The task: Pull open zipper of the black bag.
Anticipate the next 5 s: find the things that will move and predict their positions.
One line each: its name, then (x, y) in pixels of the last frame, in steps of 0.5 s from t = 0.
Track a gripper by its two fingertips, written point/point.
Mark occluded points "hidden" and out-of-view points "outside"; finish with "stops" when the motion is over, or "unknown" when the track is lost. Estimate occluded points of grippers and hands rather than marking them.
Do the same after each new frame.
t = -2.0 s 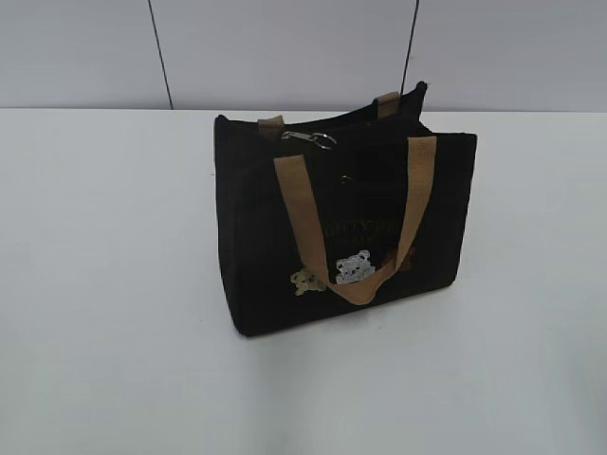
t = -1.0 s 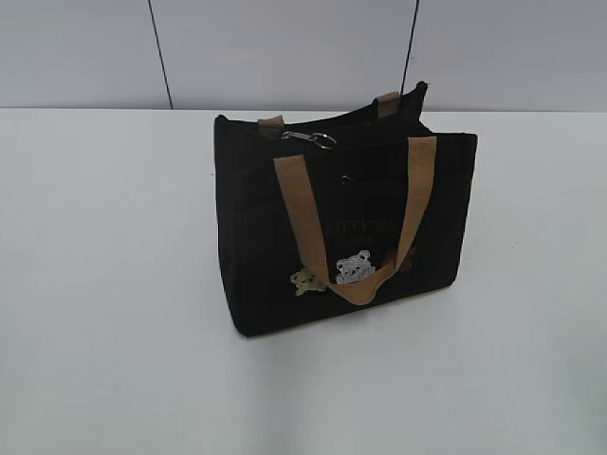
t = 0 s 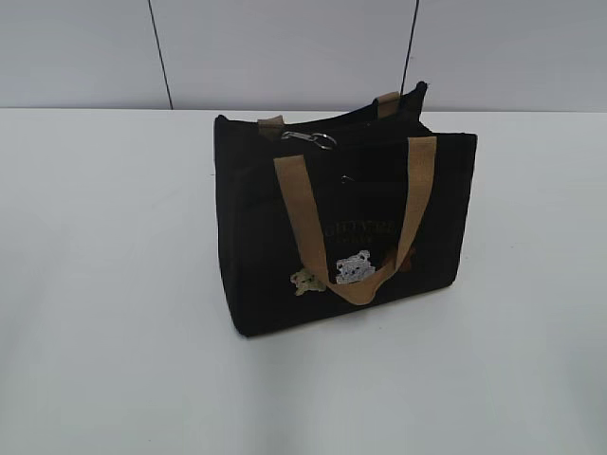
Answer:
robot's left gripper: outside outside outside/(20, 124) (154, 144)/(171, 162) (213, 137)/(221, 160) (232, 143)/(240, 166) (236, 150)/(237, 152) stops

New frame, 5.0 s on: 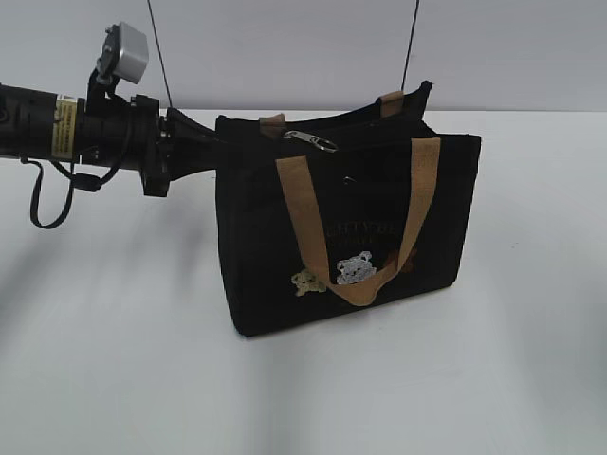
silver zipper pull with ring: (311, 140) (311, 140) (311, 140) (311, 140) (311, 140) (311, 140) (310, 140) (309, 136) (315, 128) (350, 119) (399, 110)
robot's right gripper: outside (492, 109)/(514, 83) (363, 128)/(378, 94) (339, 150)/(349, 116) (321, 162)/(330, 126) (319, 167)/(328, 131) (321, 160)/(326, 140) (324, 150)/(324, 150) (328, 123)/(328, 123) (373, 114)/(373, 114) (436, 102)/(436, 102)

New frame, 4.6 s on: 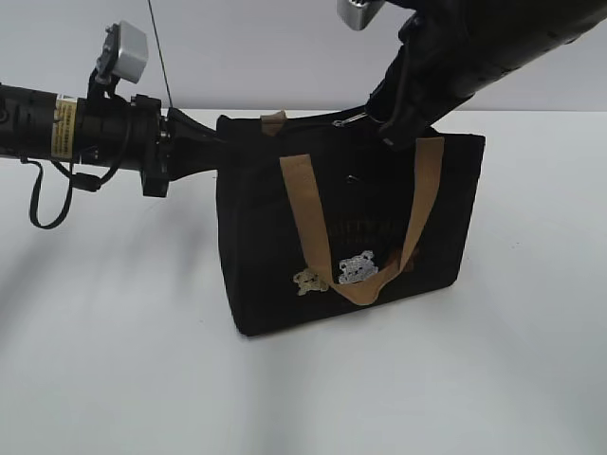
silver zipper pull with ring: (357, 118) (410, 108) (441, 103) (434, 112) (426, 121) stops
robot's left gripper: (238, 152)/(239, 154) (238, 156)/(239, 158) (238, 158)/(239, 160) (238, 135)/(242, 146) (179, 86)/(197, 104) (12, 27)/(53, 36) outside/(34, 96) (10, 148)/(55, 148) outside outside outside
robot's right gripper: (383, 112)/(383, 112) (451, 99)/(451, 99) (462, 98)/(462, 98) (446, 108)/(472, 88) (467, 87)/(499, 64) (494, 52)/(530, 33) (494, 55)/(534, 41) (570, 42)/outside outside outside outside

